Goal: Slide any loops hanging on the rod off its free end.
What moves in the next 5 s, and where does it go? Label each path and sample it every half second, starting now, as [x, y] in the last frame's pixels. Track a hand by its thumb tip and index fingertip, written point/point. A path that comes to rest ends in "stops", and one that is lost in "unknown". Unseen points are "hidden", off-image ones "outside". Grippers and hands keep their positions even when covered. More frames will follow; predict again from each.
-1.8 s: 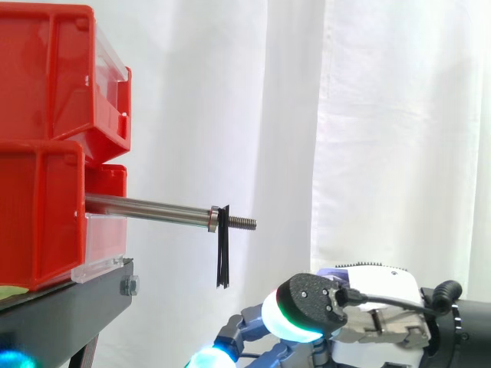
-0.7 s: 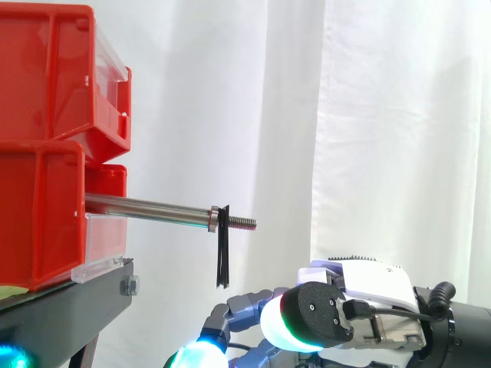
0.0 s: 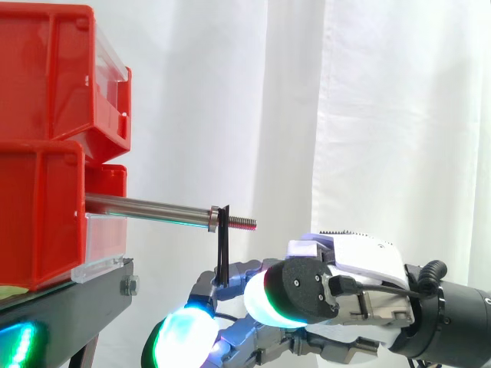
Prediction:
black rubber loop: [220, 247] [220, 247] [220, 247] [220, 247] [220, 247] [220, 247] [220, 247] [221, 246] [227, 245] [240, 251] [275, 256]
black rubber loop: [223, 247] [223, 247] [223, 247] [223, 247] [223, 247] [223, 247] [223, 247] [224, 246] [229, 243] [242, 250] [277, 254]
black rubber loop: [226, 246] [226, 246] [226, 246] [226, 246] [226, 246] [226, 246] [226, 246] [227, 245] [231, 241] [244, 247] [280, 252]
robot hand with glowing fingertips: [251, 301]/[201, 339] [244, 302]/[200, 332] [241, 301]/[200, 325] [247, 295]/[203, 313] [252, 289]/[205, 300] [250, 282]/[206, 296] [247, 276]/[207, 293] [240, 276]/[212, 289] [241, 272]/[228, 278] [260, 276]/[247, 285] [306, 273]/[293, 288]

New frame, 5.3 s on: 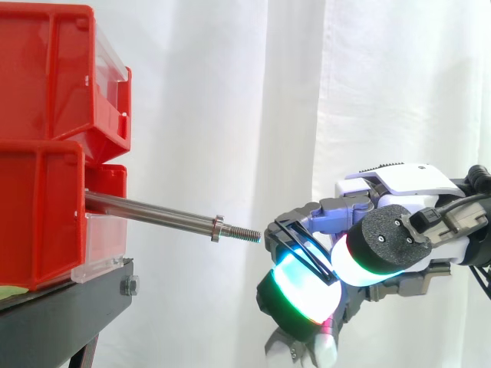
black rubber loop: [304, 254] [316, 254] [329, 254] [334, 252] [340, 244] [347, 242] [334, 247] [337, 246] [344, 259] [346, 266] [351, 275]
black rubber loop: [305, 252] [319, 251] [332, 250] [338, 249] [344, 243] [351, 242] [343, 245] [348, 243] [354, 247] [354, 250] [356, 253]
black rubber loop: [308, 251] [322, 249] [336, 247] [346, 244] [355, 241] [362, 241] [358, 243] [365, 244] [370, 248] stops
robot hand with glowing fingertips: [338, 265]/[326, 284] [352, 253]/[340, 270] [365, 241]/[355, 256] [370, 240]/[358, 252] [381, 246]/[358, 250] [384, 249]/[358, 250] [369, 238]/[357, 249] [375, 243]/[358, 250] [384, 249]/[361, 252] stops

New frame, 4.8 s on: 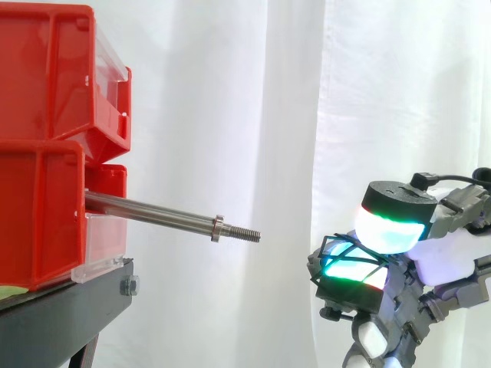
black rubber loop: [349, 271] [354, 280] [358, 288] [363, 301] hidden hidden hidden hidden hidden hidden hidden
black rubber loop: [355, 251] [358, 255] [361, 259] [361, 259] [362, 262] [366, 264] [368, 265] [370, 267] stops
black rubber loop: [371, 249] [373, 253] [376, 255] [379, 259] [381, 265] [381, 262] [381, 258] [382, 260] stops
robot hand with glowing fingertips: [382, 248]/[361, 254] [388, 249]/[362, 256] [389, 248]/[363, 258] [388, 253]/[364, 259] [396, 262]/[367, 261] [381, 250]/[367, 262] [366, 238]/[367, 262] [382, 251]/[369, 264] [387, 257]/[371, 265] [378, 252]/[372, 265] [372, 248]/[373, 265]

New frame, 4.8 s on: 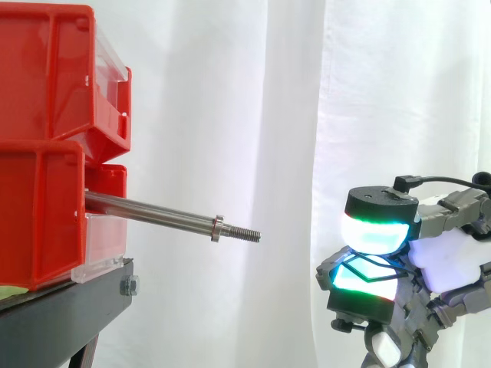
black rubber loop: [373, 268] [374, 268] [375, 268] [377, 268] [381, 273] [383, 276] [375, 279] stops
black rubber loop: [384, 260] [386, 259] [387, 258] [389, 258] [395, 267] [396, 269] [391, 267] [391, 267] [390, 266] [390, 263] [389, 261]
robot hand with glowing fingertips: [372, 249]/[372, 265] [373, 247]/[373, 265] [374, 245]/[375, 265] [375, 243]/[376, 265] [394, 259]/[375, 266] [395, 262]/[375, 267] [385, 258]/[375, 270] [377, 252]/[375, 270] stops

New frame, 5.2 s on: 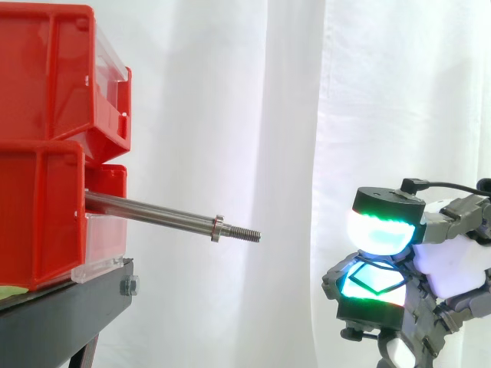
black rubber loop: [377, 278] [380, 276] [385, 279] [385, 280] [385, 281] [390, 284] [393, 287] stops
black rubber loop: [389, 261] [391, 259] [394, 262] [393, 263] [393, 265] [398, 268] [402, 271] [400, 271] [399, 271] [401, 271] [403, 275]
robot hand with glowing fingertips: [377, 250]/[379, 271] [381, 258]/[380, 271] [391, 261]/[381, 271] [387, 261]/[381, 272] [384, 260]/[382, 273] [393, 265]/[384, 274] [403, 271]/[384, 275] [392, 264]/[385, 276] [387, 261]/[385, 276] stops

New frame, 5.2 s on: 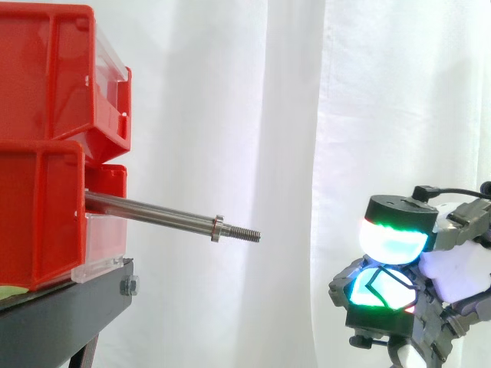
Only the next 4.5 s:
black rubber loop: [404, 276] [404, 276] [409, 280] [415, 288] [412, 283] [410, 287] [413, 293] [424, 316] hidden hidden
robot hand with glowing fingertips: [388, 259]/[387, 278] [387, 260]/[387, 278] [392, 265]/[388, 278] [408, 272]/[389, 278] [413, 273]/[389, 278] [408, 264]/[387, 279] [393, 264]/[388, 280] [401, 269]/[388, 280] stops

